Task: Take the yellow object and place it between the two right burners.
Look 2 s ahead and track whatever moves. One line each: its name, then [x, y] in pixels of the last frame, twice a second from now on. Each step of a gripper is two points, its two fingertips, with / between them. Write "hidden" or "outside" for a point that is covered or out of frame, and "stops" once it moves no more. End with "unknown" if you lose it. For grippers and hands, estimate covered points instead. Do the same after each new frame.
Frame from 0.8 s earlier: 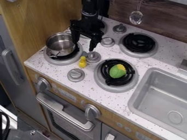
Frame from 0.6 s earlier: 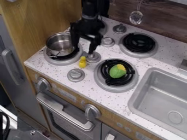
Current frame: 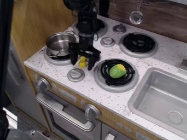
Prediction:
yellow-handled toy utensil: [83, 61] [84, 60] [82, 61] [100, 54] [125, 47]
black robot gripper: [74, 64]/[89, 70] [77, 64]/[93, 68] [78, 63]/[88, 66] [96, 54]/[104, 58] [121, 46]/[129, 50]

